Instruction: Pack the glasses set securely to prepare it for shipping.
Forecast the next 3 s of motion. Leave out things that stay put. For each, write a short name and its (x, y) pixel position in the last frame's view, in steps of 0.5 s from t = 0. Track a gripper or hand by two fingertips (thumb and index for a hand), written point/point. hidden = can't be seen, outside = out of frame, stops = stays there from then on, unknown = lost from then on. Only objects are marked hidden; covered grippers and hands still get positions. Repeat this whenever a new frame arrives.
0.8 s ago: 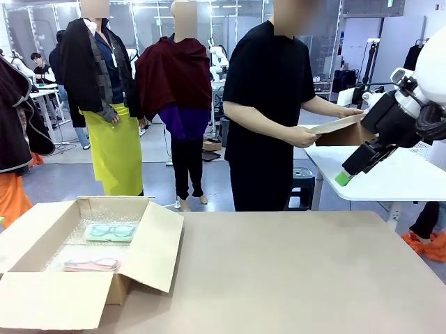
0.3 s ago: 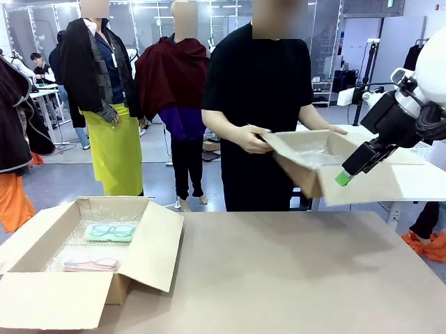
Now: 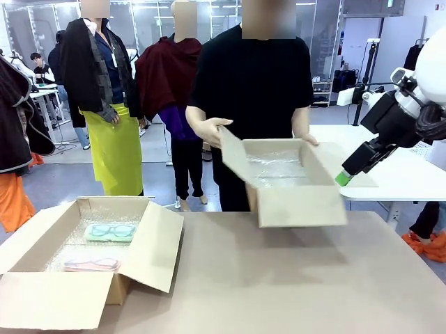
open cardboard box lined with bubble wrap: (285, 178) (240, 200) (230, 239) (228, 245) (226, 248) stops
hand on the left: (232, 122)/(225, 141) (192, 144)/(183, 148) (176, 171)/(168, 175) (167, 179)/(153, 182) (178, 185)/(167, 190) (233, 193)/(226, 199) (268, 199)/(261, 204)
hand on the right: (307, 141)/(317, 145) (277, 162)/(282, 161) (268, 190)/(278, 190) (269, 195)/(275, 197) (279, 189)/(278, 191) (295, 180)/(294, 181) (303, 176)/(305, 178)
robot's left gripper: outside outside (35, 185)/(35, 177) (33, 183)/(37, 174) stops

